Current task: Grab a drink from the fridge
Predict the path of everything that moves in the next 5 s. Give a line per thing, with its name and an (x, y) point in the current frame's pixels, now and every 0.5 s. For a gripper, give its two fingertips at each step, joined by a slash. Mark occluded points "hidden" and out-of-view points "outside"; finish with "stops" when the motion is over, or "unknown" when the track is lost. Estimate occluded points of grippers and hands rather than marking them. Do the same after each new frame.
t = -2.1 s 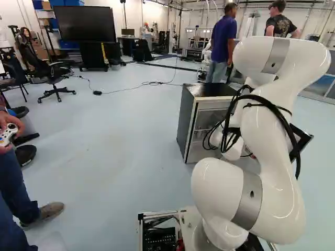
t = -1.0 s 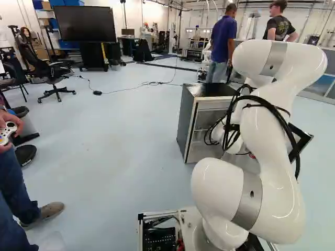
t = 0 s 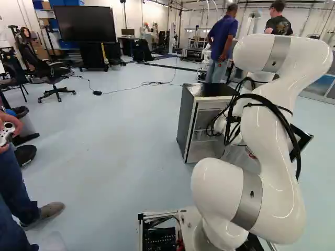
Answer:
robot gripper: (259, 139)/(275, 140) (259, 133)/(276, 137) (261, 128)/(277, 135) (262, 127)/(278, 134) (264, 125)/(278, 133) (267, 126)/(277, 132) (268, 126)/(277, 131) (269, 123)/(277, 129) (269, 120)/(277, 125) (269, 116)/(278, 122) (268, 111)/(278, 116)

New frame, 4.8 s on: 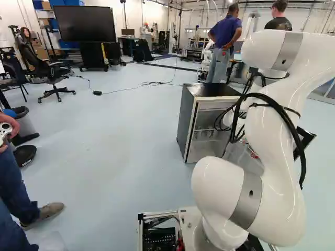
robot gripper: (269, 113)/(278, 119) (267, 107)/(277, 112) (263, 101)/(273, 105) (253, 94)/(263, 98) (240, 89)/(250, 92) (227, 85)/(237, 88) (214, 84)/(224, 86) (205, 84)/(214, 85) (201, 85)/(210, 86) (198, 86)/(207, 87) (196, 88)/(205, 89)

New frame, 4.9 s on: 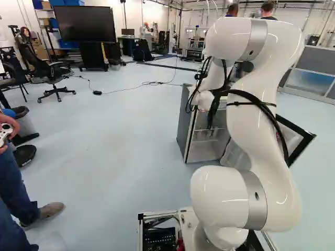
robot gripper: (196, 87)/(205, 88) (195, 88)/(206, 89) (194, 89)/(207, 90) (195, 89)/(211, 90) (197, 88)/(216, 90) (203, 86)/(223, 89) (211, 85)/(232, 88) (221, 84)/(241, 87) (230, 83)/(251, 86) (241, 82)/(261, 86) (253, 82)/(273, 86)

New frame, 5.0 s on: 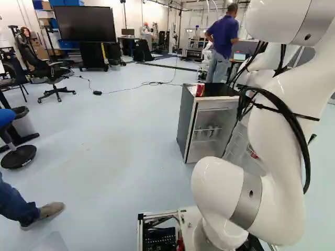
robot gripper: (253, 82)/(273, 86) (266, 82)/(286, 87) (280, 83)/(299, 90) (292, 86)/(309, 93) (299, 93)/(316, 101) (301, 104)/(317, 113) (298, 116)/(314, 125) (294, 125)/(310, 134) (290, 130)/(307, 138) (288, 132)/(304, 141) (286, 133)/(303, 142)

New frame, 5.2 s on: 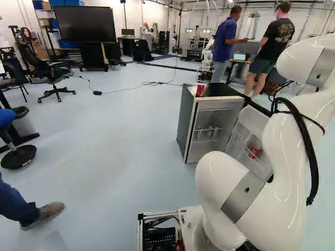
mini fridge door: (263, 143) (259, 144) (253, 144) (251, 144) (250, 144) (250, 144) (250, 144) (250, 144) (250, 144) (248, 144) (244, 144)
robot gripper: (285, 133)/(302, 142) (283, 133)/(300, 143) (281, 133)/(298, 143) (280, 132)/(297, 142) (280, 131)/(297, 141) (280, 131)/(297, 141) (283, 131)/(299, 143) (282, 131)/(299, 143) (280, 129)/(298, 142) (275, 128)/(293, 140) (269, 126)/(288, 139)

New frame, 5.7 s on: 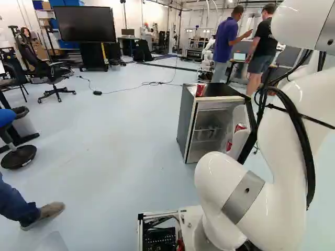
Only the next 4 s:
mini fridge door: (239, 143) (234, 143) (229, 143) (225, 143) (222, 141) (220, 139) (217, 138) (216, 135) (214, 132)
robot gripper: (260, 124)/(280, 138) (250, 125)/(272, 136) (241, 125)/(264, 134) (234, 122)/(257, 133) (226, 119)/(250, 131) (216, 117)/(240, 128) (207, 115)/(231, 125) (203, 111)/(224, 121) (200, 107)/(219, 117)

